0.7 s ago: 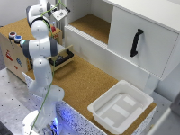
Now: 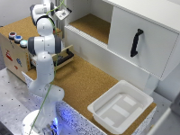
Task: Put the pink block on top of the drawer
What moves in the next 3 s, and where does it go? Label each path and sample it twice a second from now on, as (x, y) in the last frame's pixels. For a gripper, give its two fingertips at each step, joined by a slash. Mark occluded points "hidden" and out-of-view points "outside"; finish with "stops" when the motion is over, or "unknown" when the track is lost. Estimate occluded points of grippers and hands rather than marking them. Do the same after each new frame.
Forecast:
gripper: (55, 26)/(53, 28) (53, 27)/(51, 29) (53, 25)/(48, 29) (51, 21)/(44, 26) (49, 25)/(41, 28) (51, 31)/(41, 33) (54, 39)/(44, 41)

